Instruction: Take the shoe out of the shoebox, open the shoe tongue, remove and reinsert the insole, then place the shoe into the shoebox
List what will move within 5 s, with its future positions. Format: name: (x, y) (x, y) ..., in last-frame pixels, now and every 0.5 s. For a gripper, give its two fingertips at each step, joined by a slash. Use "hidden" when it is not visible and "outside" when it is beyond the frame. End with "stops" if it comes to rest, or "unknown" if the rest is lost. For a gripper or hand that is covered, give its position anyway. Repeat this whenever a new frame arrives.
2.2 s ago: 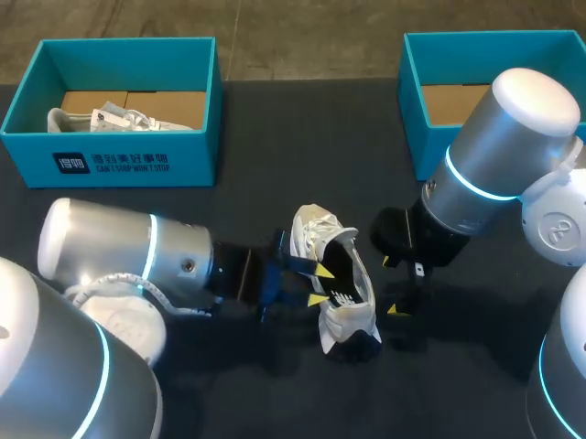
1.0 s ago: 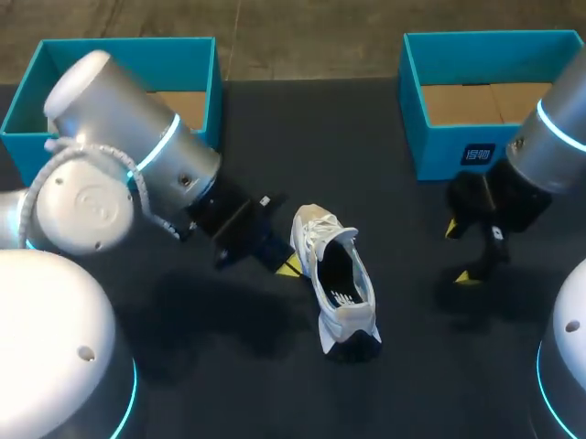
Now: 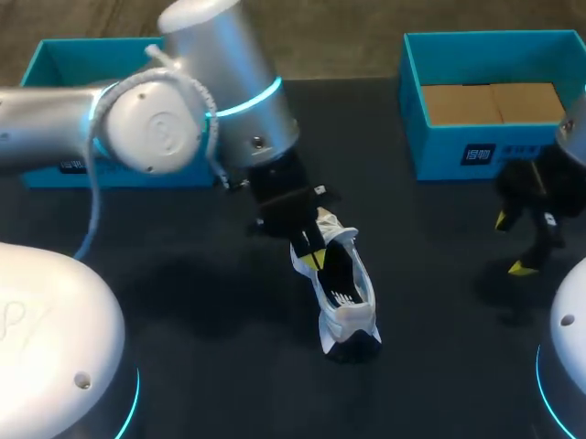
robot's left gripper: (319, 265)/(318, 266) (332, 284)/(331, 284) (335, 295)/(334, 295) (339, 309)/(338, 309) (339, 317)/(338, 317) (350, 306)/(349, 306) (347, 324)/(346, 324) (349, 314)/(349, 315) (346, 318)/(345, 318) (350, 310)/(349, 310) (342, 291)/(342, 291)

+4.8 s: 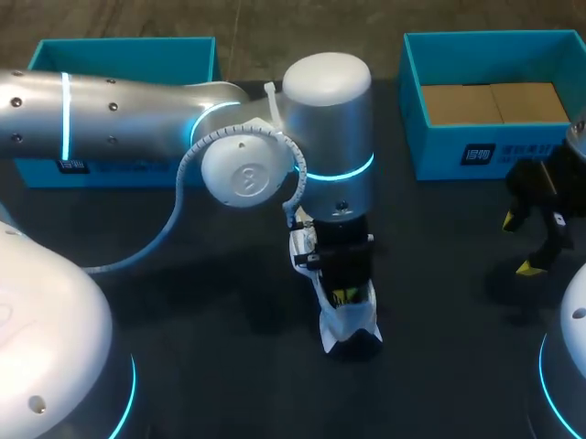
robot's left gripper: (345, 296)/(344, 296) (345, 288)/(341, 288) (345, 284)/(323, 290) (347, 281)/(321, 288) (351, 280)/(316, 289) (352, 270)/(304, 284) (354, 261)/(307, 272) (360, 259)/(311, 266) (353, 248)/(303, 253) (341, 220)/(297, 224) (332, 227)/(310, 228)

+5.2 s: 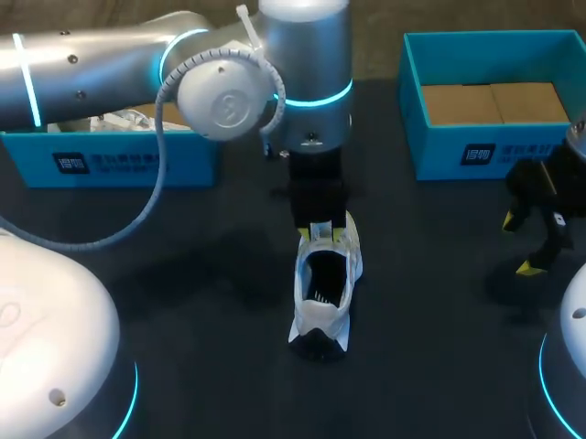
white sneaker with black heel: (326, 281) (326, 281) (326, 281) (326, 281) (326, 281) (326, 281) (326, 281) (326, 281) (326, 281) (326, 278) (328, 267)
robot's left gripper: (332, 236)/(311, 236) (329, 259)/(310, 258) (327, 260)/(309, 260) (334, 253)/(296, 258) (330, 246)/(280, 266) (329, 264)/(287, 293) (325, 285)/(305, 328) (319, 299)/(304, 344) (323, 309)/(310, 352) (317, 326)/(313, 344) (315, 327)/(313, 335)

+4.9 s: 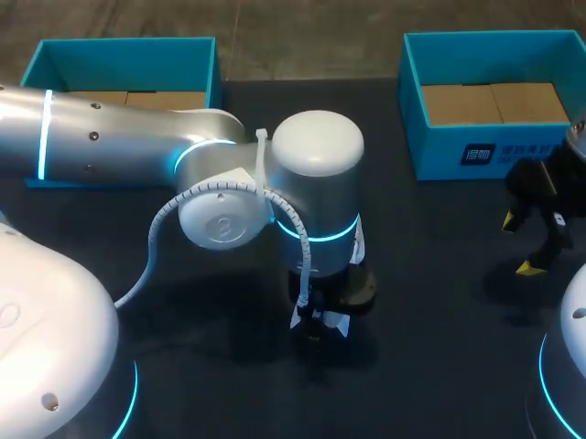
white sneaker with black heel: (328, 269) (328, 258) (309, 219) (279, 161) (209, 93) (137, 64) (110, 43) (82, 22) (41, 4) (40, 2) (47, 6)
robot's left gripper: (315, 327)/(313, 336) (314, 316)/(312, 324) (290, 278)/(288, 286) (253, 219)/(250, 227) (180, 148)/(177, 155) (116, 126)/(112, 133) (111, 125)/(108, 132) (50, 74)/(46, 80) (12, 46)/(8, 52) (12, 32)/(7, 38) (1, 33)/outside

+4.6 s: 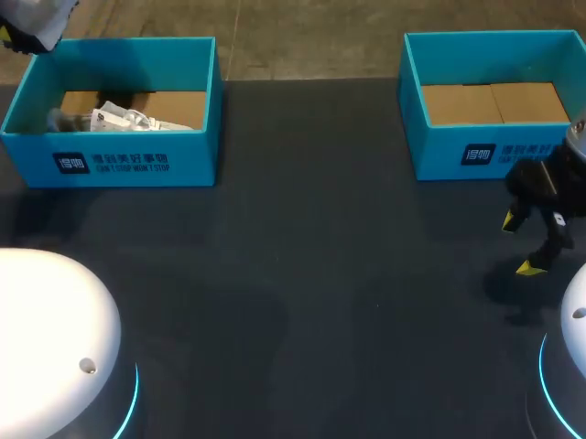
white sneaker with black heel: (40, 2) (49, 7) (52, 12) (59, 15) (62, 24) (69, 38) (80, 54) (90, 71) (90, 54) (99, 51) (111, 61)
robot's left gripper: (9, 31)/(3, 37) (6, 34)/outside (4, 39)/outside outside outside (2, 43)/outside (15, 62)/(6, 61) (18, 71)/(9, 70) (12, 52)/(3, 51) (30, 52)/(22, 51) (43, 63)/(35, 62)

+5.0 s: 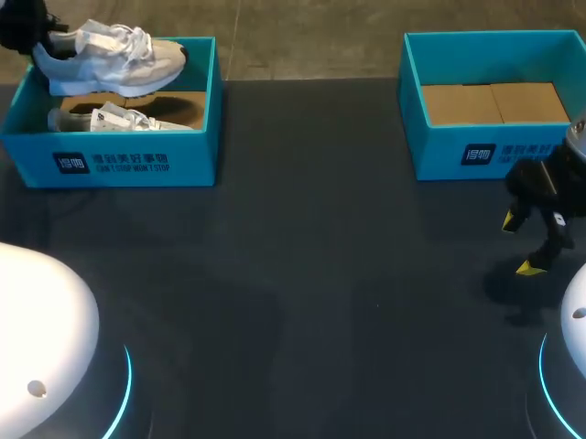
white sneaker with black heel: (111, 61) (119, 70) (126, 78) (129, 82) (132, 85) (134, 87) stops
robot's left gripper: (43, 63)/(35, 62) (53, 73)/(44, 72) (61, 78)/(53, 78) (65, 84)/(57, 84) (69, 86)/(61, 85) (72, 92)/(64, 91) (77, 94)/(69, 93) (82, 92)/(66, 91) (93, 77)/(61, 78) (89, 58)/(49, 61) (71, 51)/(28, 55)

